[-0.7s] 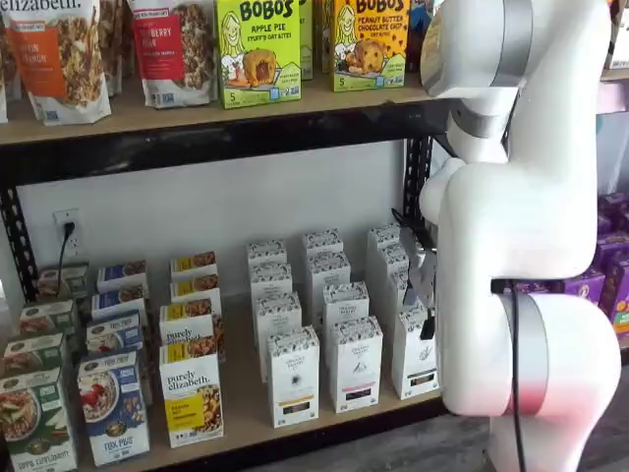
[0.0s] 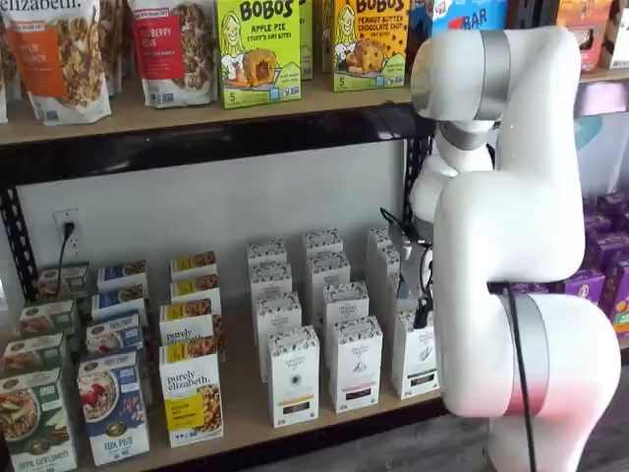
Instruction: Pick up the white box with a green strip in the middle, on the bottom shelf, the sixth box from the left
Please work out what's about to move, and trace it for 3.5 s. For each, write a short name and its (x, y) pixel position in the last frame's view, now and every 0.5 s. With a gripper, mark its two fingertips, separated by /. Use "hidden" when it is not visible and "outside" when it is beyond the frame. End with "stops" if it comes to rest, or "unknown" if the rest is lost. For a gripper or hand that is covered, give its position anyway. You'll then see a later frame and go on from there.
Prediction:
white box with green strip: (417, 353) (417, 353) (417, 353) (417, 353) (417, 353) (417, 356) (421, 368) (424, 381)
robot gripper: (419, 328)/(445, 323) (418, 335)/(444, 329) (418, 341)/(443, 335) (418, 347)/(442, 341) (417, 349)/(440, 343) (417, 352)/(438, 347) (420, 363)/(441, 358) (422, 374)/(444, 369)

